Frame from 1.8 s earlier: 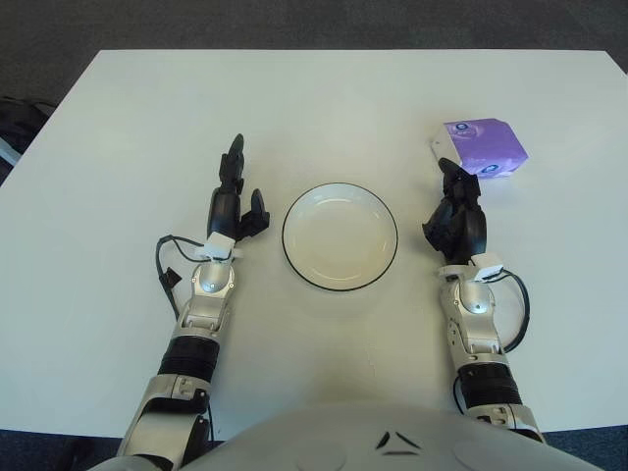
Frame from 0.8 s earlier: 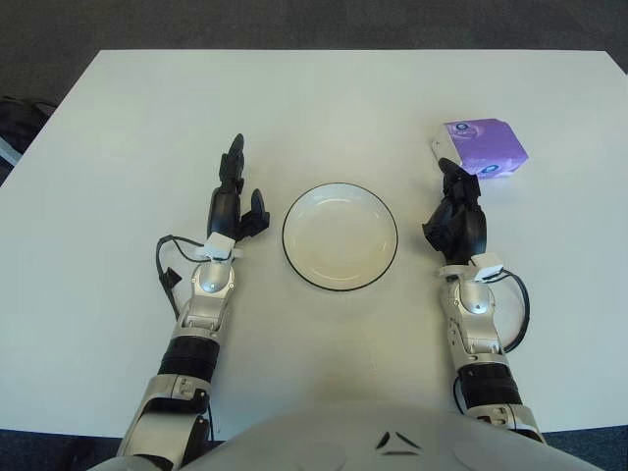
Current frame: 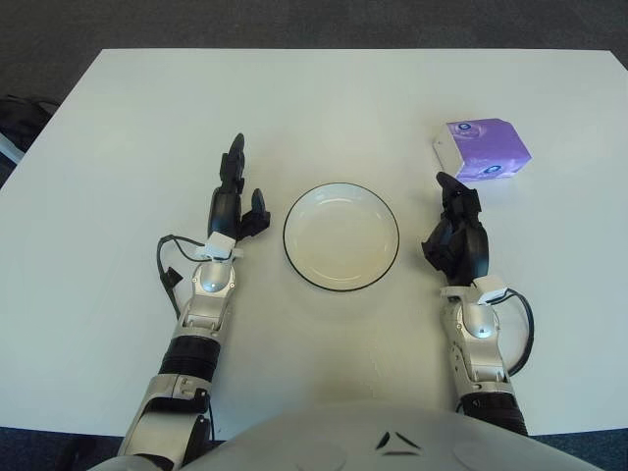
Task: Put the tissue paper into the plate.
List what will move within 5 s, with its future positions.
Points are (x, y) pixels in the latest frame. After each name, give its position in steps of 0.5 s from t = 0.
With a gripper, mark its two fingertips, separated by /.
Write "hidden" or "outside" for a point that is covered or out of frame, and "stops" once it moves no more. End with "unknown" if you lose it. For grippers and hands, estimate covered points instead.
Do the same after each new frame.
left gripper: (258, 189)/(240, 134) (258, 189)/(241, 134) (258, 188)/(241, 134) (259, 187)/(242, 133) (259, 185)/(242, 132) (260, 183)/(242, 130) (259, 180)/(242, 128) stops
right gripper: (444, 220)/(439, 175) (460, 210)/(459, 161) (475, 201)/(479, 148) (499, 152)/(514, 82) (526, 96)/(546, 21) (534, 52)/(591, 2) (509, 61)/(532, 0) (479, 90)/(471, 18) (464, 120)/(454, 48) (469, 134)/(451, 63) (482, 149)/(456, 87)

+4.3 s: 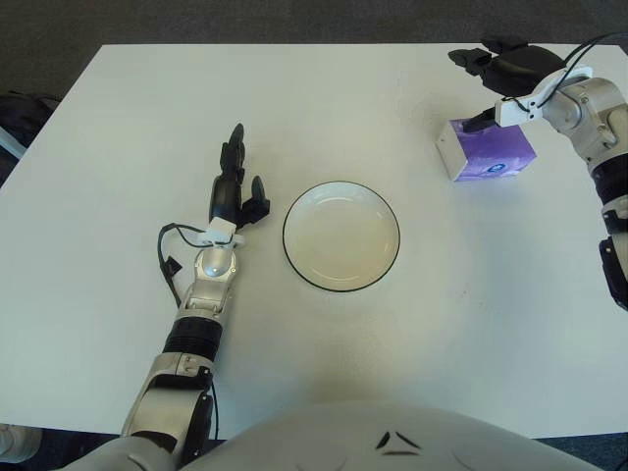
right gripper: (463, 129)/(449, 54) (477, 143)/(454, 78) (490, 157)/(459, 101) (496, 160)/(460, 105) (502, 158)/(466, 102) (504, 158)/(469, 100) (498, 163)/(465, 105) (491, 170)/(460, 111) (484, 176)/(455, 116) (482, 179)/(453, 116) (480, 181)/(451, 117)

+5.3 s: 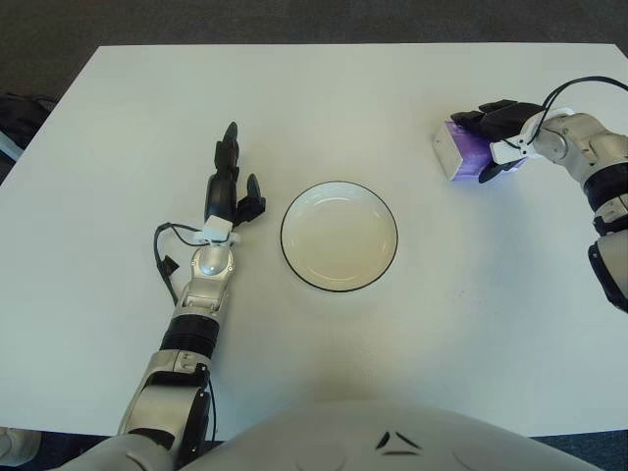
purple tissue pack: (483, 149) (482, 149) (478, 148) (476, 146) (474, 139) (475, 108) (470, 77) (438, 62) (391, 106) (374, 143) (356, 179)
right gripper: (479, 181)/(451, 117) (475, 179)/(453, 120) (469, 178)/(456, 123) (466, 178)/(452, 126) (463, 172)/(450, 120) (456, 144)/(455, 80) (445, 118)/(454, 40) (416, 111)/(425, 19) (381, 152)/(375, 64) (378, 186)/(351, 103) (375, 219)/(327, 143)

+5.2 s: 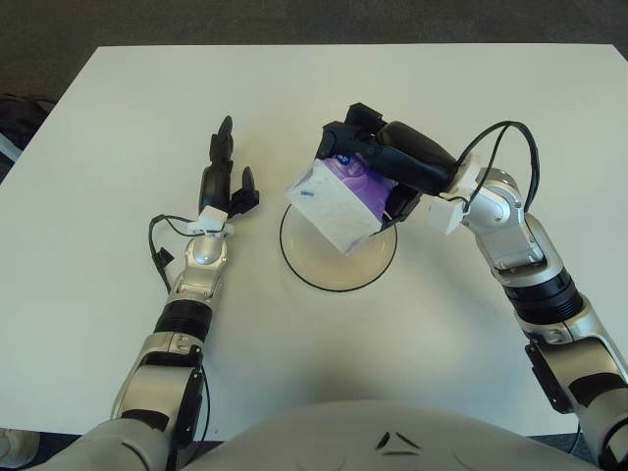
purple tissue pack: (349, 194) (347, 198) (345, 201) (343, 206) (340, 217) (338, 229) stops
right gripper: (374, 233)/(317, 159) (371, 237)/(315, 164) (368, 241)/(313, 168) (365, 244)/(310, 170) (363, 244)/(305, 164) (361, 243)/(300, 158) (365, 238)/(304, 155) (366, 208)/(319, 119) (378, 147)/(372, 45) (398, 118)/(426, 28) (399, 139)/(429, 75)

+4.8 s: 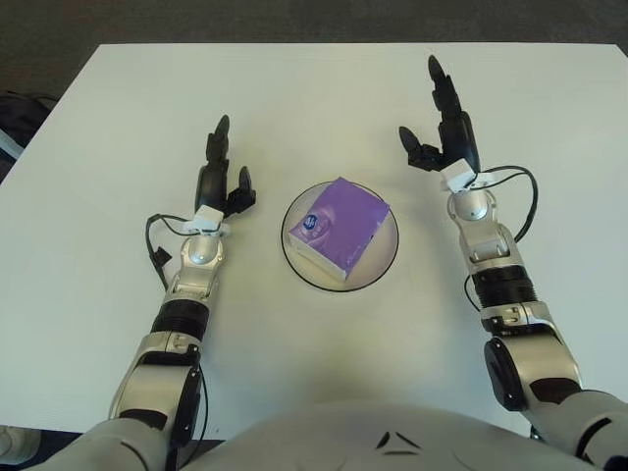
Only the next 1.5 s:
right gripper: (401, 128)/(432, 56) (395, 155)/(424, 99) (392, 170)/(418, 121) (398, 171)/(423, 124)

